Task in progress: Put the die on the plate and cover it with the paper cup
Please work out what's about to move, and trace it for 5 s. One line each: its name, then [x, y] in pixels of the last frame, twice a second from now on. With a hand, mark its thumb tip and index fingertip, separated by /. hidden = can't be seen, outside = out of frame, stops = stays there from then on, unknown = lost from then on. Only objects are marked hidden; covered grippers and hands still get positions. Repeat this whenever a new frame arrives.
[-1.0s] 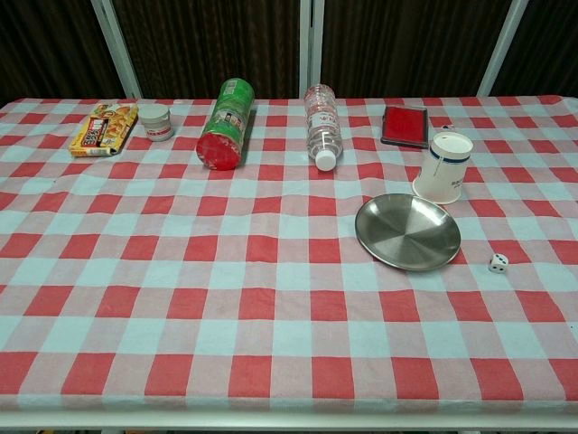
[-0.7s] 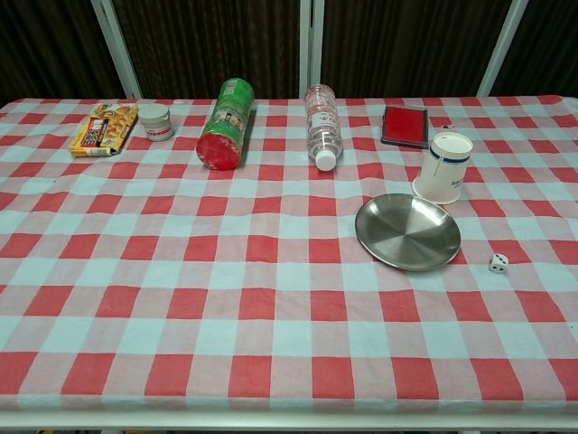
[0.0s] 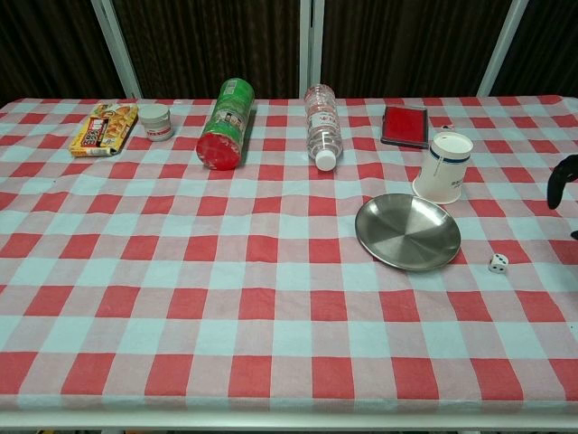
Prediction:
white die: [499, 263] [497, 263] [494, 261] [475, 238] [409, 225] [379, 237] [379, 237] [379, 237] [379, 237] [379, 237] hidden
white paper cup: [443, 168] [443, 168] [443, 168] [443, 168] [443, 168] [443, 168] [443, 168] [441, 168] [433, 171] [415, 194] [396, 212]
robot hand: [572, 235]/[553, 207] [524, 261]/[509, 240] [502, 268]/[488, 250] [480, 246]/[467, 232] [420, 225]/[401, 204] [438, 191]/[394, 128] [513, 125]/[486, 56] [475, 167]/[448, 116] [447, 170]/[431, 135] [436, 194]/[412, 155] [417, 212]/[391, 174]

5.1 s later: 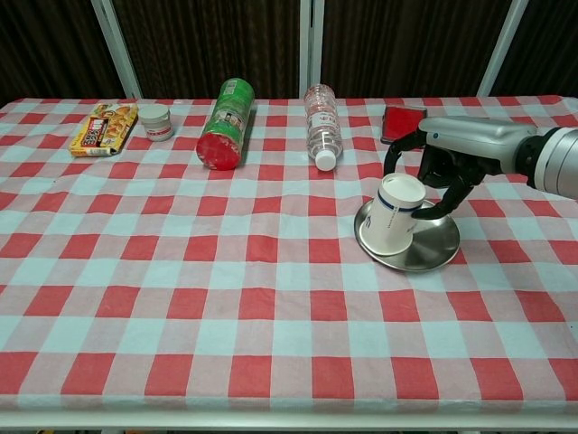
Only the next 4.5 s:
white paper cup: [393, 215] [407, 220] [414, 219] [417, 214] [417, 210] [413, 221] [410, 219] [412, 213] [417, 196] [432, 169]
robot hand: [413, 214]/[387, 177] [429, 220]/[402, 182] [436, 220]/[407, 181] [439, 214]/[413, 176] [438, 212]/[412, 173] [436, 222]/[406, 183] [433, 220]/[404, 181] [433, 214]/[406, 176] [438, 196]/[414, 159] [452, 170]/[431, 133]

